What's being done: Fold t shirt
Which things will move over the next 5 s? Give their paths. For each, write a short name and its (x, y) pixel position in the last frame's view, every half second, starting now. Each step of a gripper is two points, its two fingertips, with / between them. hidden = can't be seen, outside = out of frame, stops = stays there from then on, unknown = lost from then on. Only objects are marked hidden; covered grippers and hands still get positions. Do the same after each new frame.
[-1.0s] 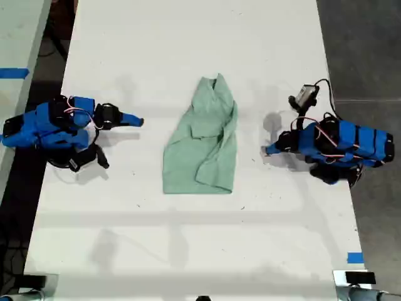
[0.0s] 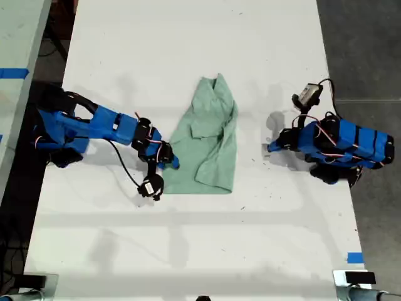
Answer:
green t-shirt: (204, 144) (204, 144) (195, 144) (205, 141) stops
robot's left gripper: (171, 168)/(179, 168) (165, 168)/(174, 167) (162, 161)/(163, 161) (201, 163)/(201, 163) (213, 162)/(219, 162) (171, 117)/(171, 117) (142, 124)/(142, 124) stops

